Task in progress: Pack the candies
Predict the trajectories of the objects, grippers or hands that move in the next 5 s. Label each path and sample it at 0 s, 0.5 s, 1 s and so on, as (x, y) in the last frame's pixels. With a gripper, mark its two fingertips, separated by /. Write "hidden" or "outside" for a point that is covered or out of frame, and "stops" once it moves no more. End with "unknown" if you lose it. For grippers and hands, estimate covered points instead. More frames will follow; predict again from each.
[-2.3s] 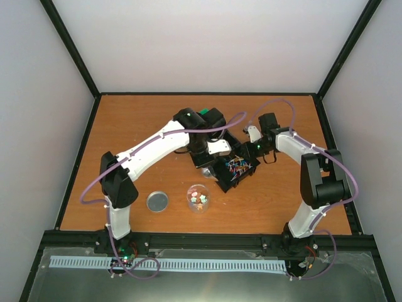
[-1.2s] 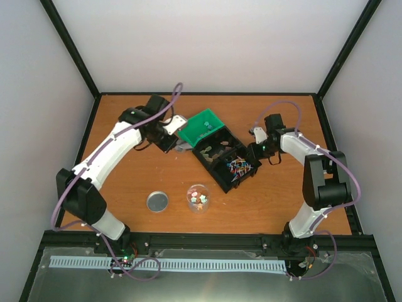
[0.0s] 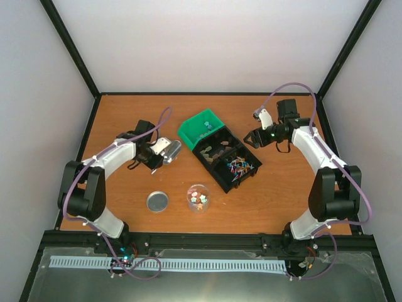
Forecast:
round metal lid: (157, 201) (157, 201) (157, 201) (160, 198) (170, 189) (187, 178) (193, 176) (193, 176) (193, 176) (189, 184) (186, 192)
robot's left gripper: (156, 161)/(161, 165) (152, 174)/(158, 184) (156, 186)/(159, 196) (157, 192)/(158, 192) (168, 180)/(168, 180) (188, 174)/(188, 174) (192, 173)/(192, 174) (191, 171)/(192, 173) (157, 130)/(173, 148) (145, 141)/(162, 162) (164, 174)/(170, 196)
robot's right gripper: (245, 141)/(256, 135) (240, 140)/(251, 131) (237, 148)/(247, 135) (238, 151)/(246, 137) (227, 154)/(230, 137) (209, 173)/(206, 158) (203, 178)/(200, 170) (202, 173)/(201, 170) (203, 174)/(203, 171) (196, 184)/(196, 182) (194, 187)/(194, 186)

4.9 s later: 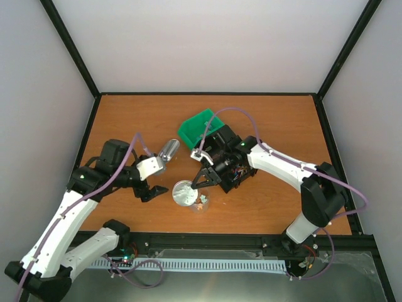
round metal lid: (185, 193) (191, 189) (195, 191) (196, 192) (197, 191) (197, 191) (195, 192) (192, 195) stops
robot's left gripper: (160, 168)/(168, 190) (171, 182)/(173, 205) (180, 186)/(181, 206) (185, 185)/(186, 203) (185, 185)/(187, 202) (180, 183)/(182, 200) (186, 195)/(185, 206) (183, 192)/(182, 204) (184, 198)/(183, 209) (188, 199)/(187, 209) (189, 199)/(187, 210)
robot's right gripper: (192, 187)/(193, 186) (199, 181)/(199, 181) (201, 186)/(202, 186) (203, 185)/(204, 185) (204, 187)/(204, 187) (203, 186)/(203, 186) (202, 187)/(202, 187) (198, 187)/(199, 187) (194, 189)/(195, 189) (197, 188)/(197, 188) (198, 190)/(198, 190)

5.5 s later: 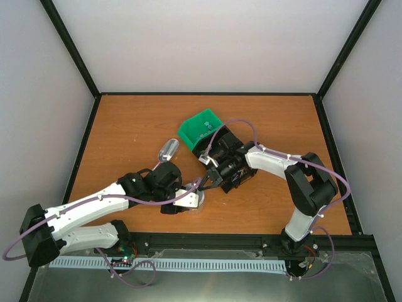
robot's left gripper: (190, 199)/(188, 210) (190, 197)/(189, 208) (191, 197)/(190, 208) (192, 196)/(191, 207) (192, 194)/(192, 204) (193, 193)/(192, 202) (192, 189)/(191, 198) (192, 191)/(191, 200) (191, 192)/(190, 201) (184, 167)/(188, 190) (180, 161)/(185, 188)
robot's right gripper: (199, 189)/(200, 189) (199, 185)/(200, 185) (197, 177)/(201, 176) (198, 175)/(205, 171) (198, 183)/(203, 180) (199, 182)/(202, 181) (195, 175)/(200, 173) (195, 179)/(199, 177) (205, 168)/(211, 163) (219, 152)/(231, 134) (212, 186)/(219, 164)

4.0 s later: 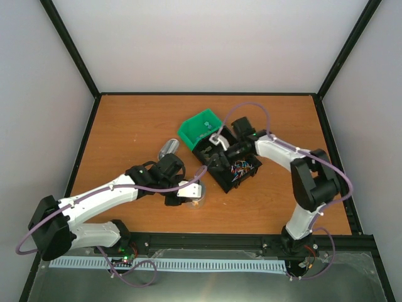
round metal lid: (194, 190) (194, 190) (194, 190) (194, 189) (193, 188) (193, 187) (194, 186) (195, 185) (195, 185) (193, 182) (192, 178)
clear jar with candies: (195, 195) (195, 195) (195, 195) (195, 195) (194, 193) (194, 192) (194, 191) (195, 190) (195, 190) (194, 187) (193, 184)
robot's left gripper: (191, 192)/(191, 201) (185, 168)/(188, 190) (180, 160)/(185, 187) (188, 171)/(191, 195) (192, 181)/(194, 204) (194, 182)/(195, 199) (194, 183)/(195, 197) (190, 185)/(190, 194) (176, 180)/(177, 187) (183, 173)/(189, 197) (189, 169)/(199, 189)
robot's right gripper: (205, 168)/(211, 164) (219, 152)/(230, 135) (213, 184)/(220, 163) (207, 200)/(212, 177) (201, 203)/(206, 180) (193, 201)/(197, 179) (189, 200)/(193, 179) (190, 199)/(195, 179) (192, 200)/(197, 181) (191, 195)/(197, 177) (188, 194)/(194, 176)

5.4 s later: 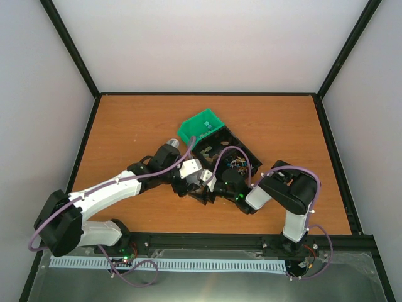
robot's left gripper: (191, 169)/(199, 188) (191, 168)/(199, 189) (191, 168)/(199, 189) (189, 170)/(197, 191) (190, 171)/(196, 191) (192, 173)/(193, 194) (187, 169)/(194, 189) (188, 171)/(193, 191) (193, 174)/(191, 195) (190, 171)/(196, 190) (193, 175)/(192, 197)

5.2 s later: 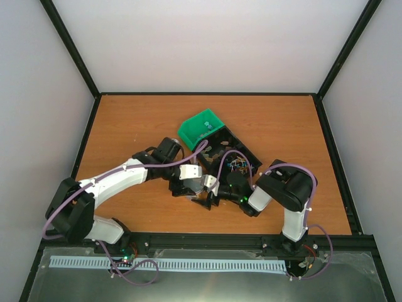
robot's left gripper: (194, 173)/(194, 194) (193, 171)/(199, 191) (193, 175)/(192, 197) (188, 169)/(196, 188) (189, 169)/(197, 187) (191, 172)/(194, 193) (193, 171)/(193, 191) (191, 167)/(198, 186) (192, 174)/(191, 195) (191, 168)/(196, 187) (189, 166)/(197, 185)
robot's right gripper: (192, 199)/(197, 177) (192, 195)/(198, 176) (192, 197)/(197, 178) (192, 197)/(199, 175) (190, 193)/(198, 173) (191, 195)/(197, 177) (194, 196)/(201, 174) (190, 192)/(199, 171) (191, 196)/(196, 176) (191, 194)/(199, 173) (189, 191)/(199, 171)

